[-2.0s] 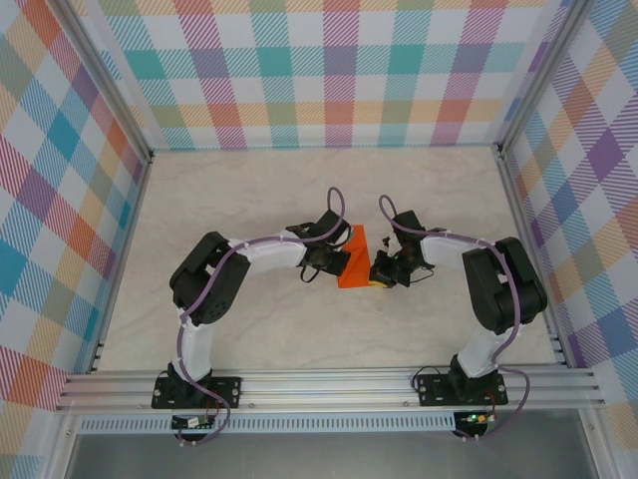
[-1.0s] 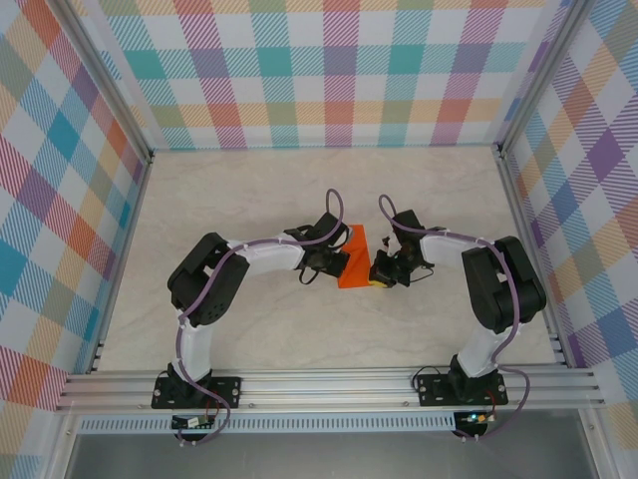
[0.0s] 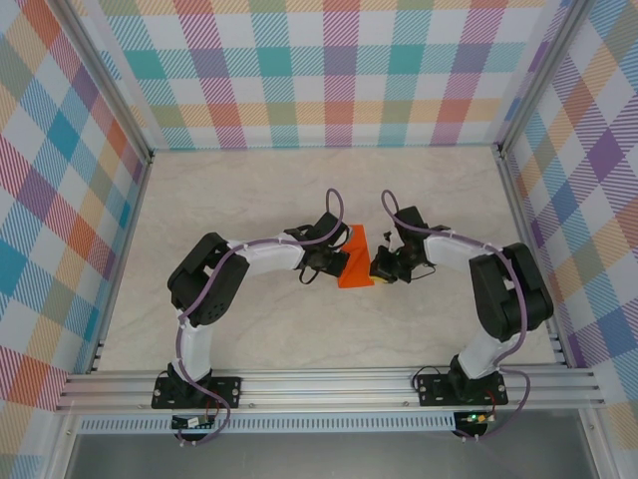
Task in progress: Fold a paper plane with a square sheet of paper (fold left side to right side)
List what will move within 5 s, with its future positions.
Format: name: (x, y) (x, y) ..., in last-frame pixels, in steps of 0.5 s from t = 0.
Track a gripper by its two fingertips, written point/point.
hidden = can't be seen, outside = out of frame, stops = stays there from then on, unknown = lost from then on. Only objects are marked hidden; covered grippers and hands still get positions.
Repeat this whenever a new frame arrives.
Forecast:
robot's left gripper: (338, 264)/(339, 264) (338, 264)/(339, 264) (338, 264)/(339, 264) (338, 264)/(339, 265) (334, 259)/(343, 263) (343, 264)/(351, 266) (349, 277)/(356, 279) (346, 278)/(352, 280) (343, 282)/(349, 283) (337, 287)/(341, 289) (333, 287)/(337, 288)
robot's right gripper: (371, 277)/(371, 277) (353, 255)/(354, 255) (348, 260)/(348, 260) (352, 263)/(352, 264) stops

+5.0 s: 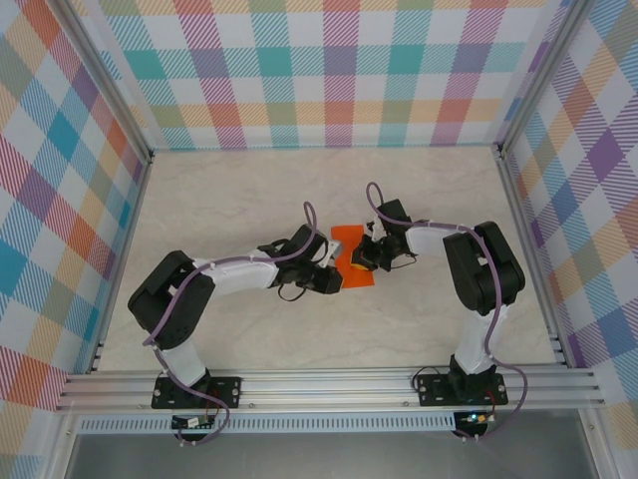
robot's right gripper: (352, 265)/(352, 265) (352, 264)/(353, 265) (353, 264)/(353, 265) (356, 253)/(356, 253) (345, 276)/(345, 276) (345, 276)/(345, 276) (349, 272)/(349, 272) (357, 265)/(357, 265) (362, 260)/(362, 260) (373, 253)/(373, 253) (372, 251)/(376, 253)

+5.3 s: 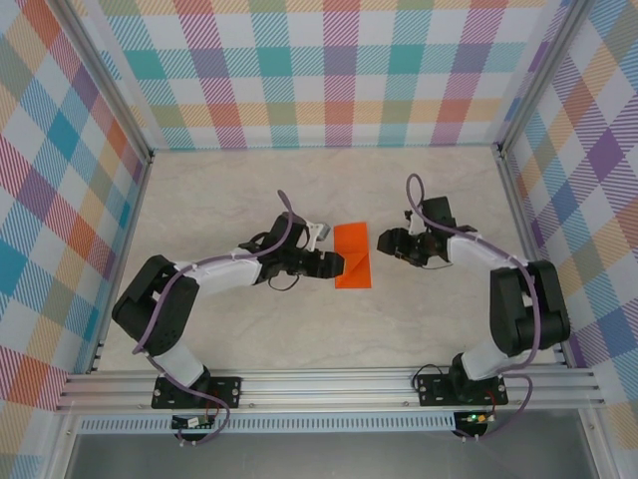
orange paper sheet: (352, 255) (352, 255) (352, 255) (352, 254) (356, 241) (360, 227) (356, 219) (353, 215) (355, 211) (350, 217) (333, 241)
robot's left gripper: (327, 266)/(343, 268) (334, 258)/(343, 257) (341, 253)/(341, 253) (339, 253)/(340, 252) (316, 244)/(334, 242) (309, 250)/(326, 241) (331, 241)/(341, 233) (342, 238)/(346, 233) (344, 235)/(344, 235) (343, 244)/(343, 244) (304, 259)/(304, 259)
robot's right gripper: (378, 248)/(395, 255) (370, 263)/(387, 276) (358, 255)/(371, 267) (348, 254)/(357, 264) (351, 251)/(351, 252) (362, 230)/(362, 230) (356, 221)/(356, 221) (353, 216)/(353, 216) (354, 216)/(355, 217) (374, 218)/(398, 229) (431, 254)/(467, 269)

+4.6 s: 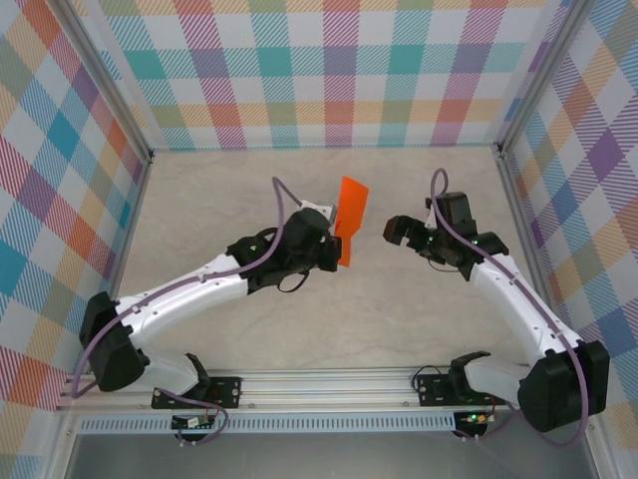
orange paper sheet: (349, 219) (329, 247) (317, 267) (318, 271) (318, 271) (318, 271) (318, 272) (319, 272) (319, 272) (323, 272) (327, 274)
robot's left gripper: (338, 246)/(338, 246) (305, 259)/(305, 259) (318, 286)/(322, 289) (329, 281)/(348, 288) (278, 252)/(305, 244) (286, 264)/(304, 252) (290, 271)/(306, 260) (296, 274)/(310, 265) (305, 273)/(313, 267) (309, 274)/(311, 273) (313, 277)/(313, 276)
robot's right gripper: (389, 231)/(419, 243) (435, 256)/(471, 271) (446, 262)/(485, 276) (440, 264)/(478, 278) (365, 255)/(385, 263) (320, 234)/(336, 241) (322, 243)/(338, 249) (322, 243)/(338, 249) (322, 243)/(338, 249) (318, 241)/(341, 247) (325, 266)/(335, 269)

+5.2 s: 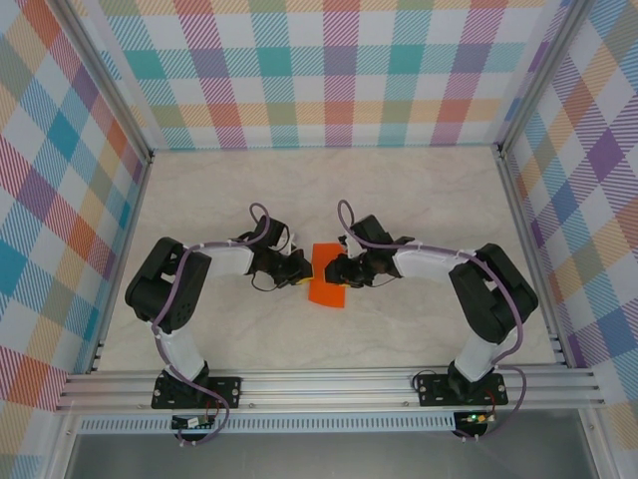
robot's left gripper: (314, 278)/(314, 277) (315, 278)/(315, 278) (314, 282)/(314, 282) (314, 282)/(314, 282) (312, 283)/(316, 280) (301, 260)/(313, 253) (335, 260)/(339, 258) stops
robot's right gripper: (326, 280)/(334, 282) (329, 282)/(349, 278) (313, 327)/(331, 302) (309, 309)/(316, 297) (316, 303)/(316, 303) (321, 308)/(321, 308) (321, 308)/(321, 308) (321, 301)/(321, 301) (336, 296)/(336, 296) (344, 290)/(344, 290) (345, 287)/(345, 287)

